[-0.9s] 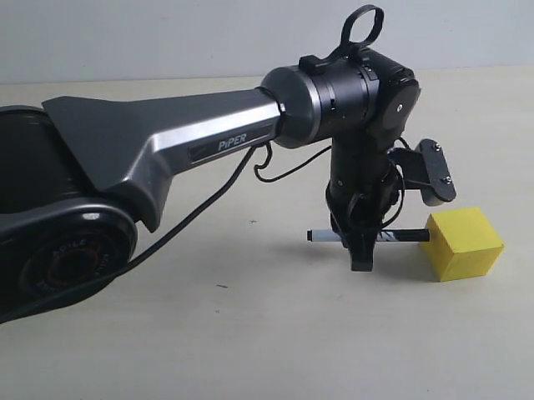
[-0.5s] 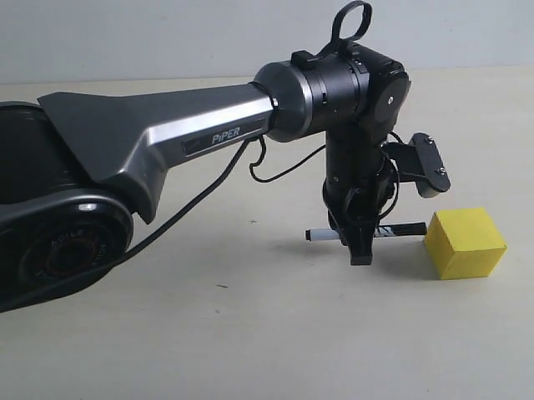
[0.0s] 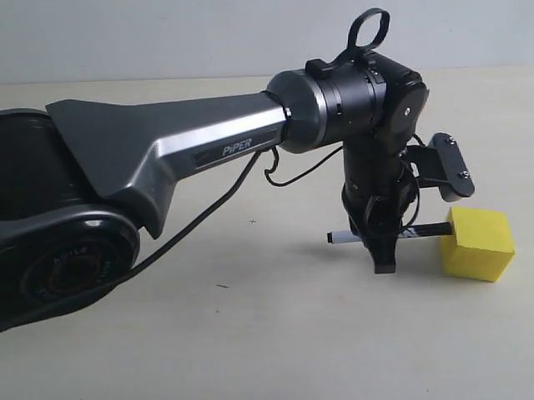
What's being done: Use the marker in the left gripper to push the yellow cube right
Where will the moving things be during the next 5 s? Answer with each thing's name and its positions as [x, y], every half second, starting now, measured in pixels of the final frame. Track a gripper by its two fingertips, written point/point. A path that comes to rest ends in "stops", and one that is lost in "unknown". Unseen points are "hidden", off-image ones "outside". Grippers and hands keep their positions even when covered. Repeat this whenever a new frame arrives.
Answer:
black and white marker: [390, 233] [350, 219] [357, 225] [393, 245] [392, 225] [338, 175] [282, 176] [239, 182] [246, 204] [253, 227] [253, 227]
yellow cube: [478, 244] [482, 243] [482, 243] [487, 246] [493, 248] stops
robot's left gripper: [369, 230]/[371, 244] [338, 220]/[341, 233] [340, 222]/[342, 235] [369, 242]/[372, 257] [372, 246]/[374, 261] [290, 165]/[299, 177] [231, 162]/[247, 165] [234, 193]/[249, 196] [241, 228]/[256, 227] [247, 240]/[262, 239] [241, 239]/[272, 237]

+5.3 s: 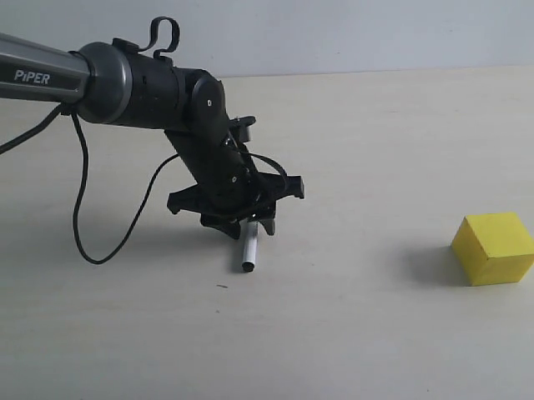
robot's left gripper: [239, 238]/[275, 235] [248, 155]/[250, 155] [192, 155]/[193, 155] [131, 159]/[132, 159] [118, 168]/[118, 168] [111, 181]/[112, 182] outside outside outside outside outside

